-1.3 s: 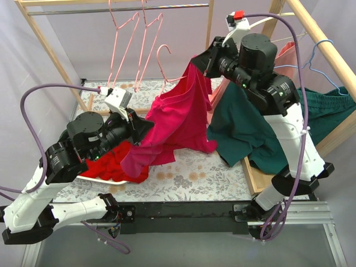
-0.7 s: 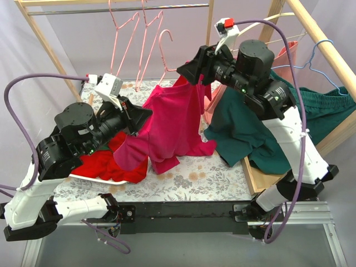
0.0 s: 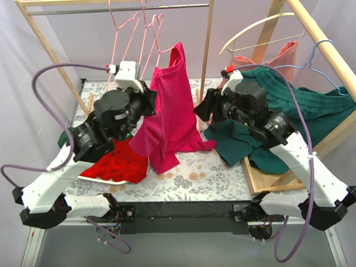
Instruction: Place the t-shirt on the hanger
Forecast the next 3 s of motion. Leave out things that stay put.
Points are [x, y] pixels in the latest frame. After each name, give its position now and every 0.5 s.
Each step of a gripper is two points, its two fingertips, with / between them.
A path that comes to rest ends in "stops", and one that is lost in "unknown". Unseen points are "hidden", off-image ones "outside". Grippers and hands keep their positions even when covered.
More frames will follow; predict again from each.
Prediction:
magenta t-shirt: [170, 114] [177, 105] [184, 89] [186, 90] [186, 92] [186, 94] [185, 95]
pink wire hanger: [163, 68] [172, 47] [180, 31] [186, 34] [190, 38] [190, 41] [191, 45]
robot's left gripper: [155, 90]/[156, 90] [169, 71]/[170, 71] [175, 54]/[175, 54] [181, 53]/[181, 53] [186, 59]/[187, 59] [170, 55]/[195, 56] [179, 83]/[202, 89]
robot's right gripper: [194, 109]/[207, 107] [202, 121]/[214, 120] [204, 123]/[216, 122] [206, 125]/[218, 123] [207, 127]/[218, 125] [205, 128]/[217, 126] [203, 133]/[217, 131]

